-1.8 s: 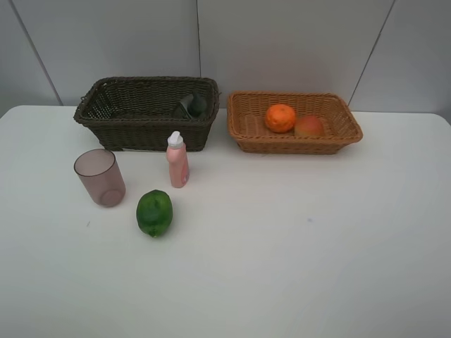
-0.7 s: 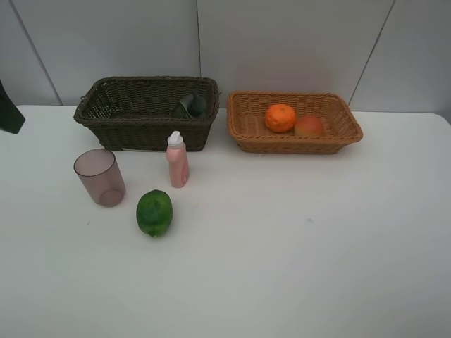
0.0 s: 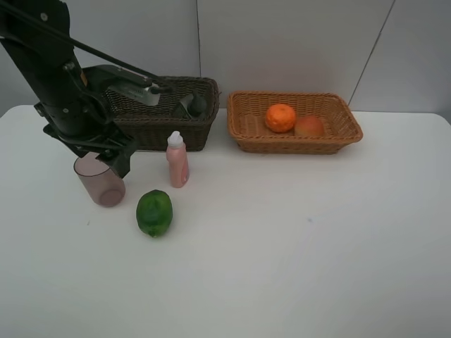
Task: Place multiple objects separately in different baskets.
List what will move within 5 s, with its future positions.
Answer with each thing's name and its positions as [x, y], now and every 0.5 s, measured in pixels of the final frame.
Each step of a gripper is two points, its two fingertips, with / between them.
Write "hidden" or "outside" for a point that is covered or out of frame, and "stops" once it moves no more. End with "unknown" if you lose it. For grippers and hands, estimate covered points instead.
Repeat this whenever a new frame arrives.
translucent pink cup: [100, 177] [100, 177] [100, 177] [100, 177] [100, 177] [106, 173] [111, 171] [110, 166] [103, 127] [107, 78] [117, 81]
black gripper: [80, 156]/[123, 177] [92, 157]/[131, 180] [97, 164]/[135, 186] [102, 171]/[139, 192] [106, 174]/[143, 195] [114, 177]/[135, 189] [120, 179]/[128, 184] [119, 174]/[127, 179] [115, 133]/[124, 138] [120, 82]/[130, 87] [128, 84]/[136, 89]

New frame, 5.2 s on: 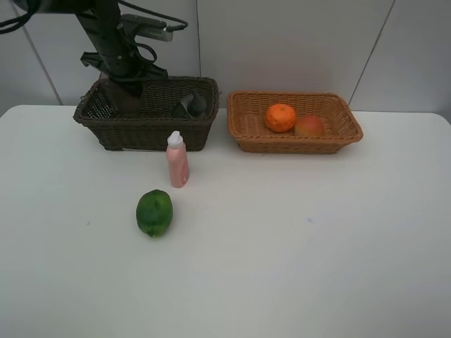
translucent pink cup: [121, 91] [122, 98] [123, 102] stops
black gripper: [130, 93]/[138, 97] [124, 98]/[141, 102] [118, 94]/[147, 99] [114, 77]/[157, 85] [130, 79]/[179, 85] [141, 91]/[192, 95] [147, 116]/[195, 120] [152, 141]/[198, 144] [156, 154]/[199, 159] [167, 160]/[190, 163] [170, 161]/[189, 163]

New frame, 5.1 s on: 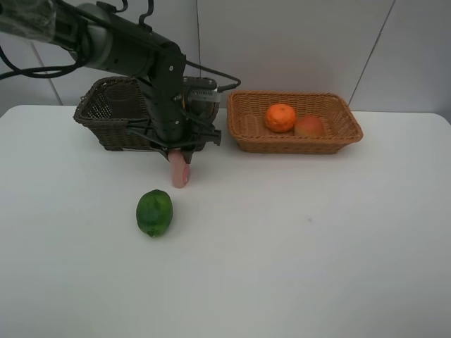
pink bottle with white cap: [178, 161] [177, 160] [175, 127] [160, 97] [143, 73] [146, 66] [151, 83] [156, 98] [164, 111] [166, 115] [166, 115]
black gripper: [170, 161]/[189, 163] [169, 159]/[188, 162] [165, 125]/[187, 128] [149, 93]/[173, 97] [132, 70]/[155, 74] [137, 63]/[157, 67] [143, 79]/[161, 83] [146, 90]/[165, 95] [131, 76]/[166, 83] [122, 86]/[166, 97] [115, 148]/[164, 155]

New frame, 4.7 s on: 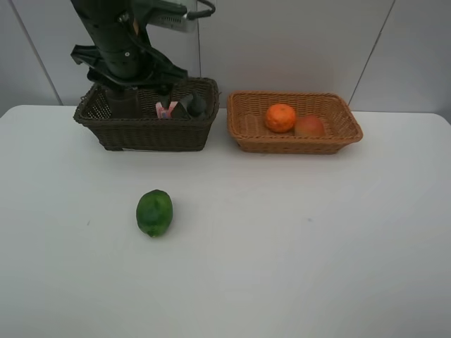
green lime: [154, 213] [154, 213] [154, 213] [154, 213] [154, 213] [154, 213] [154, 213] [154, 213] [153, 213] [153, 213] [164, 191]
black gripper: [120, 94]/[166, 107] [113, 175]/[162, 180] [112, 189]/[163, 188] [123, 193]/[172, 192] [128, 202]/[176, 203] [129, 210]/[176, 213] [133, 215]/[177, 221] [134, 219]/[175, 225] [136, 219]/[173, 225] [136, 218]/[174, 225] [147, 196]/[184, 203]

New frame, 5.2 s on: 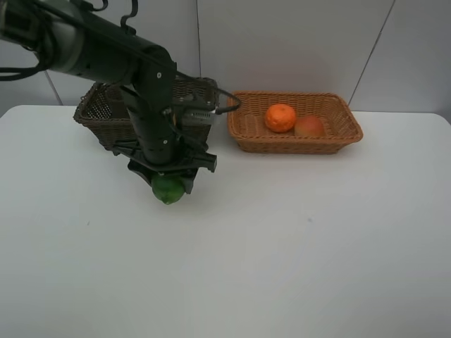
green lime: [168, 182] [224, 118] [255, 101] [269, 96] [267, 103] [260, 109] [253, 115] stops
black gripper: [151, 187]/[189, 194] [207, 120]/[243, 125] [245, 102]/[270, 110] [264, 102]/[280, 111] [263, 111]/[278, 120] [256, 109]/[275, 118] [249, 103]/[273, 112] [179, 95]/[214, 101] [80, 92]/[118, 94] [0, 102]/[12, 108] outside

